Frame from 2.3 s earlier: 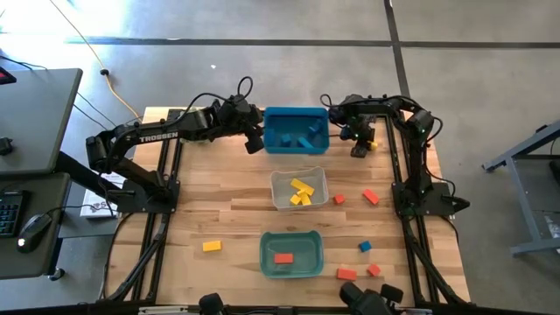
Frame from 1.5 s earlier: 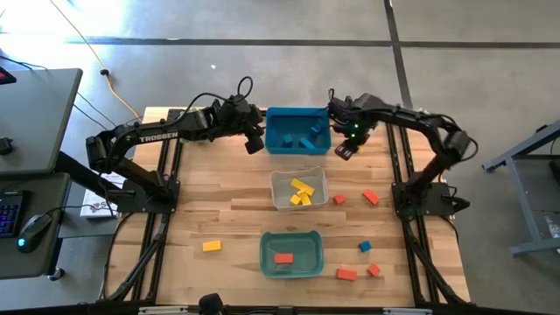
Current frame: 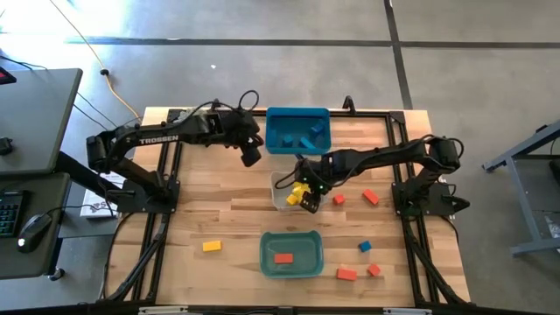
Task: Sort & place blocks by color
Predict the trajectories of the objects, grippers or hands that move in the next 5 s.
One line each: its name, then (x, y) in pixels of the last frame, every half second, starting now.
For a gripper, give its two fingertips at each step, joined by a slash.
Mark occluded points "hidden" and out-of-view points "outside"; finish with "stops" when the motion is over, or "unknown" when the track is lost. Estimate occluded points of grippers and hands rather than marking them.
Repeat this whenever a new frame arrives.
yellow cube: (291, 199) (280, 202) stops
long red block: (347, 274) (347, 274) (347, 274) (347, 274) hidden hidden hidden hidden (308, 236) (300, 242) (300, 250)
robot's left gripper: (254, 137)/(258, 146) (255, 156)/(259, 165) (257, 162)/(260, 171) stops
robot's right gripper: (306, 200)/(312, 190) (318, 210)/(324, 200) (338, 252)/(341, 240) (349, 272)/(350, 258) (346, 282)/(347, 268) (346, 281)/(349, 268) (348, 280)/(350, 273) (338, 259)/(340, 254) (305, 243)/(306, 237) (303, 251)/(304, 246) (304, 255)/(305, 249)

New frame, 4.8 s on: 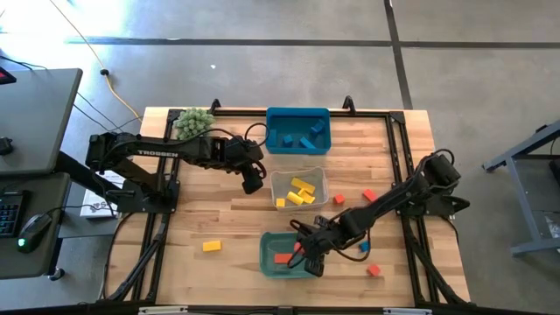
robot's left gripper: (257, 163)/(261, 172) (257, 163)/(260, 172) (240, 176)/(243, 186) (216, 195)/(217, 205) (204, 209)/(204, 222) (207, 224)/(207, 238) (209, 236)/(209, 250) (211, 239)/(211, 253) (212, 240)/(212, 245) (219, 228)/(219, 233) (245, 193)/(245, 198)
robot's right gripper: (304, 255)/(305, 249) (303, 258)/(306, 246) (306, 249)/(309, 237) (306, 224)/(309, 213) (306, 202)/(311, 192) (306, 194)/(310, 183) (307, 188)/(311, 178) stops

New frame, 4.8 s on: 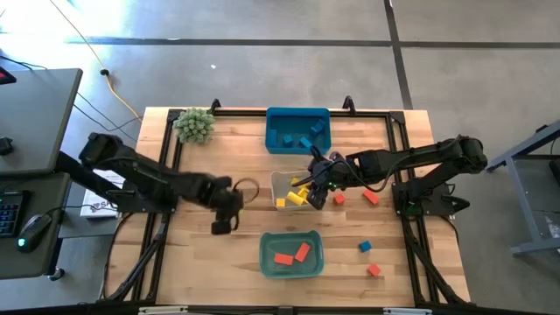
long yellow block: hidden hidden (278, 168) (285, 177) (287, 180) (287, 183) stops
robot's left gripper: (233, 209)/(232, 214) (264, 171)/(264, 176) (279, 167)/(278, 172) (285, 176)/(284, 181) (286, 181)/(285, 187) (290, 175)/(289, 187) (296, 169)/(295, 181) (293, 169)/(292, 181) (293, 166)/(292, 178) (289, 149)/(289, 161) (281, 126)/(283, 138)
robot's right gripper: (307, 186)/(313, 177) (314, 183)/(321, 175) (326, 188)/(336, 185) (335, 217)/(346, 213) (347, 242)/(357, 237) (359, 250)/(371, 244) (361, 246)/(373, 240) (362, 250)/(373, 243) (361, 251)/(367, 249) (348, 247)/(354, 245) (332, 212)/(338, 210)

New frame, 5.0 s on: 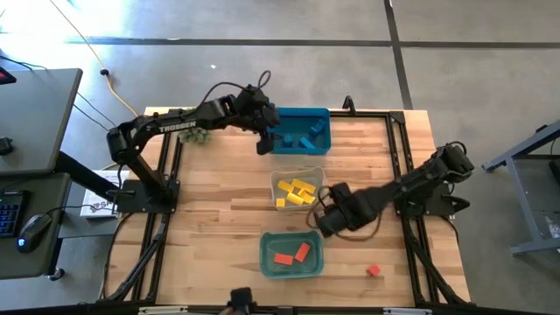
robot's left gripper: (281, 126)/(283, 138) (271, 113)/(274, 124) stops
robot's right gripper: (332, 212)/(338, 210) (321, 173)/(326, 170) (311, 135)/(316, 132) (316, 140)/(320, 138) (315, 143)/(323, 139) (313, 146)/(321, 143) (328, 174)/(337, 169) (340, 194)/(350, 187) (337, 204)/(346, 198) stops

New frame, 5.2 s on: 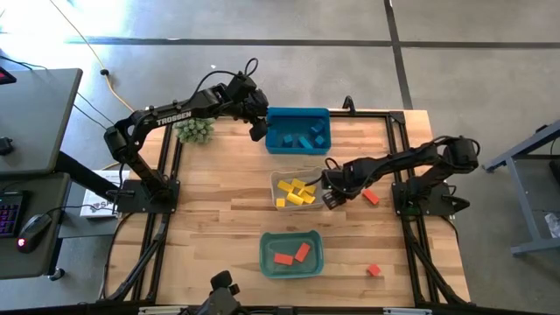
red cube: hidden hidden (306, 219) (307, 231) (309, 246) (309, 259) (309, 263) stops
robot's left gripper: (267, 115)/(271, 125) (267, 115)/(271, 125) (264, 119)/(268, 129) (260, 139)/(264, 148) (258, 166)/(262, 176) (253, 182)/(257, 194) (253, 185)/(257, 197) stops
robot's right gripper: (338, 200)/(343, 197) (336, 197)/(341, 195) (307, 213)/(311, 210) (304, 252)/(306, 247) (311, 252)/(312, 246) (314, 260)/(317, 246) (333, 264)/(336, 251) (357, 263)/(365, 252) (370, 268)/(380, 259) (370, 272)/(380, 263) (372, 273)/(378, 267)

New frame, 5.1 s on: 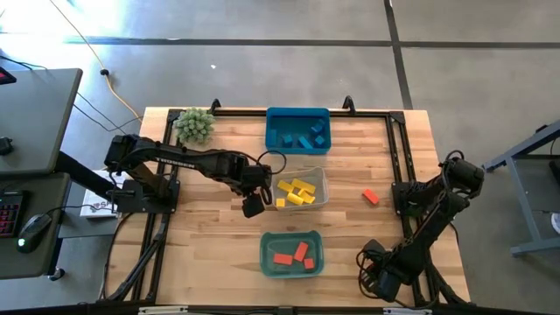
robot's left gripper: (253, 188)/(257, 200) (254, 179)/(257, 191) (255, 168)/(258, 180) (254, 168)/(258, 180) (254, 168)/(258, 180) (255, 168)/(257, 180) (252, 157)/(254, 169) (251, 148)/(252, 160) stops
robot's right gripper: (373, 272)/(377, 268) (355, 269)/(359, 266) (323, 249)/(327, 244) (309, 253)/(312, 245) (308, 254)/(311, 243) (320, 238)/(326, 227) (343, 206)/(349, 195) (352, 188)/(359, 178) (363, 189)/(372, 181) (369, 199)/(378, 192) (366, 202)/(375, 195)

